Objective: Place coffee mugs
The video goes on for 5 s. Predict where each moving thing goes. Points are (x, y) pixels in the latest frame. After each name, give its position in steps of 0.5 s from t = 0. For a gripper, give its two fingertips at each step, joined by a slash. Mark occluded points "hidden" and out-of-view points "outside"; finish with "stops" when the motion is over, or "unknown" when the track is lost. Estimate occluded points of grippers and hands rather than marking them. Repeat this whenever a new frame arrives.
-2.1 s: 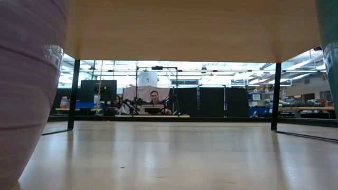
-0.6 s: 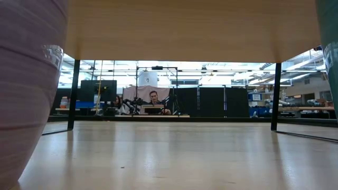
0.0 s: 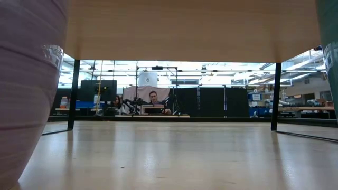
teal and brown mug: hidden hidden hidden hidden hidden hidden hidden (320, 75) (309, 79) (300, 86) (288, 94)
black robot gripper: outside outside outside outside outside outside outside outside outside (315, 70)/(321, 71) (303, 78)/(308, 79)

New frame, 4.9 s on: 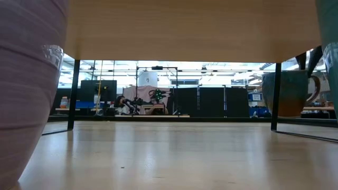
teal and brown mug: (288, 93) (287, 98) (286, 102) stops
black robot gripper: (303, 78)/(308, 78) (301, 82)/(307, 83) (299, 86)/(305, 88) (298, 86)/(308, 88) (296, 87)/(310, 88) (297, 70)/(307, 73) (301, 64)/(306, 66) (304, 71)/(310, 71) (304, 78)/(311, 78) (304, 83)/(309, 83) (306, 91)/(309, 91)

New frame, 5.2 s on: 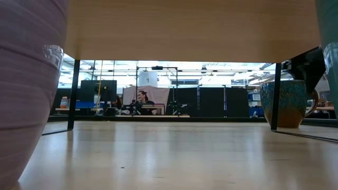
teal and brown mug: (287, 103) (287, 103) (286, 103) (286, 103) (286, 103) (288, 98) (292, 96) (295, 97) (297, 98) (298, 99) (302, 101)
black robot gripper: (306, 93)/(309, 94) (306, 93)/(309, 94) (306, 93)/(309, 94) (306, 93)/(309, 94) (306, 93)/(309, 94) (304, 83)/(308, 83) (308, 77)/(311, 77) (312, 80)/(315, 79) (313, 82)/(317, 82) (315, 85)/(319, 84) (321, 86)/(325, 86)

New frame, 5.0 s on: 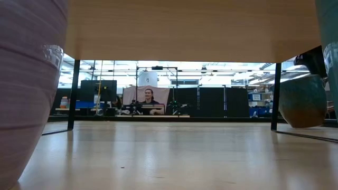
black robot gripper: (321, 86)/(326, 86) (312, 69)/(318, 64) (312, 64)/(317, 61) (316, 69)/(320, 69) (317, 77)/(321, 77) (315, 75)/(318, 75) (315, 73)/(319, 73) (315, 77)/(319, 78) (314, 88)/(319, 88) (314, 93)/(320, 93) (316, 86)/(321, 86)

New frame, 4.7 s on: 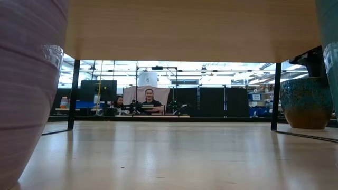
teal and brown mug: (307, 102) (308, 94) (308, 86) (309, 77) hidden hidden hidden hidden hidden hidden hidden
black robot gripper: (315, 93)/(321, 93) (316, 82)/(322, 82) (317, 72)/(323, 72) (318, 61)/(324, 61) outside outside outside outside outside outside outside

